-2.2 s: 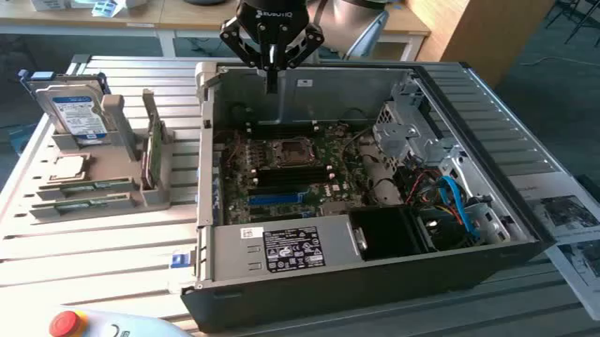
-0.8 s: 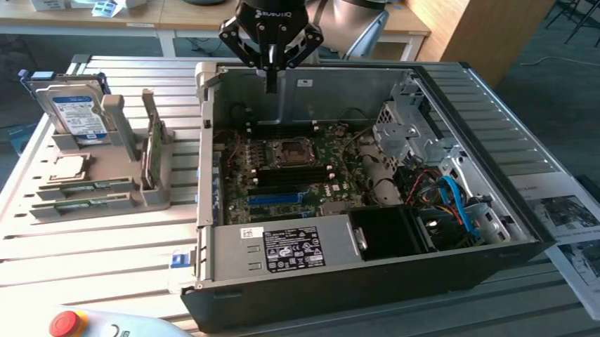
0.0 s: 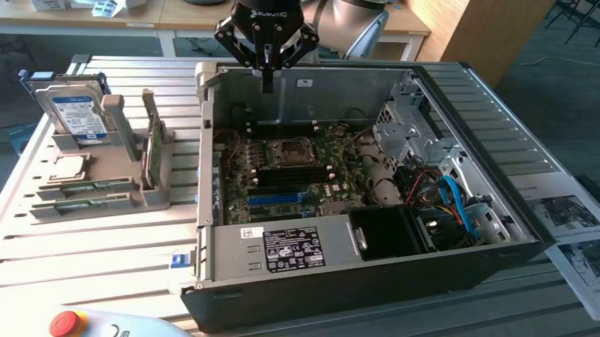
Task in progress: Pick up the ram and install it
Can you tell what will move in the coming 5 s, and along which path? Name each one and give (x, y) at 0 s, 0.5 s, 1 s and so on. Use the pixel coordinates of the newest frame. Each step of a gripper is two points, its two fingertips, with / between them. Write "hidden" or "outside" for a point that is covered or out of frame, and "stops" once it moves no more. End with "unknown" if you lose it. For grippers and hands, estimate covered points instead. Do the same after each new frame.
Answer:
gripper: (268, 90)/(267, 90) (265, 89)/(264, 89) (261, 89)/(260, 89) (257, 89)/(257, 89) (253, 89)/(252, 89) (249, 89)/(248, 89) (248, 89)/(247, 89) (247, 89)/(247, 89) (245, 89)/(245, 89) stops

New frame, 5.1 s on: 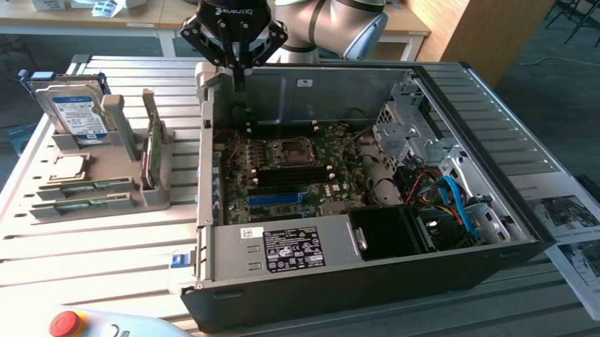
gripper: (241, 88)/(240, 88) (241, 88)/(240, 88) (239, 88)/(238, 88) (235, 87)/(234, 87) (229, 85)/(229, 85) (223, 84)/(223, 84) (217, 83)/(217, 83) (210, 82)/(209, 82) (199, 81)/(198, 80) (191, 79)/(190, 79) (183, 78)/(182, 78)

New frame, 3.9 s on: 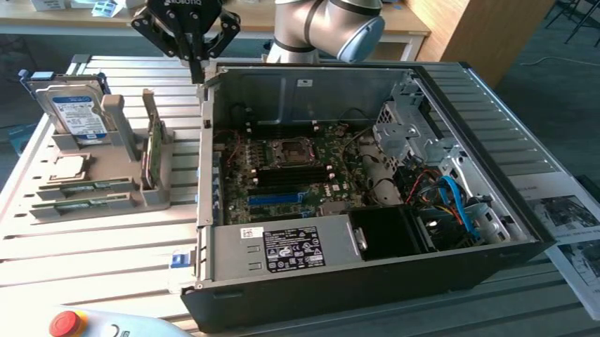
gripper: (200, 81)/(200, 81) (192, 79)/(192, 79) (184, 78)/(184, 78) (176, 76)/(176, 76) (167, 75)/(166, 75) (156, 75)/(156, 75) (146, 74)/(146, 74) (136, 73)/(136, 73) (125, 72)/(125, 72) (114, 71)/(113, 70) (103, 69)/(102, 69)

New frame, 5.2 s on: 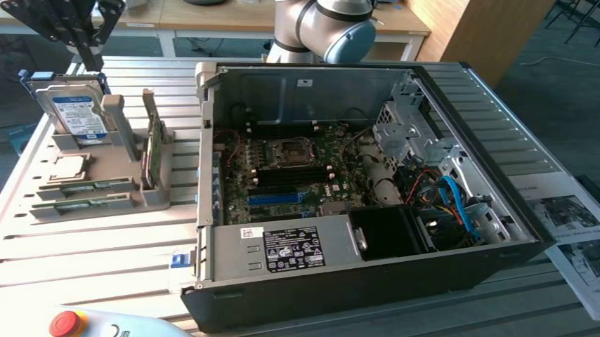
gripper: (98, 69)/(98, 69) (87, 67)/(86, 67) (73, 67)/(73, 67) (66, 67)/(65, 67) stops

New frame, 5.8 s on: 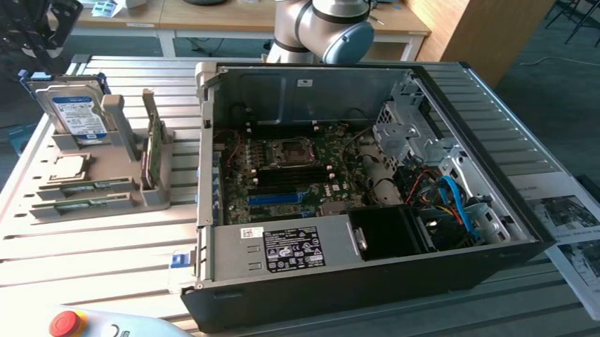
gripper: (61, 72)/(61, 72) (59, 76)/(58, 76) (56, 81)/(55, 81) (53, 84)/(52, 84) (51, 86)/(50, 86) stops

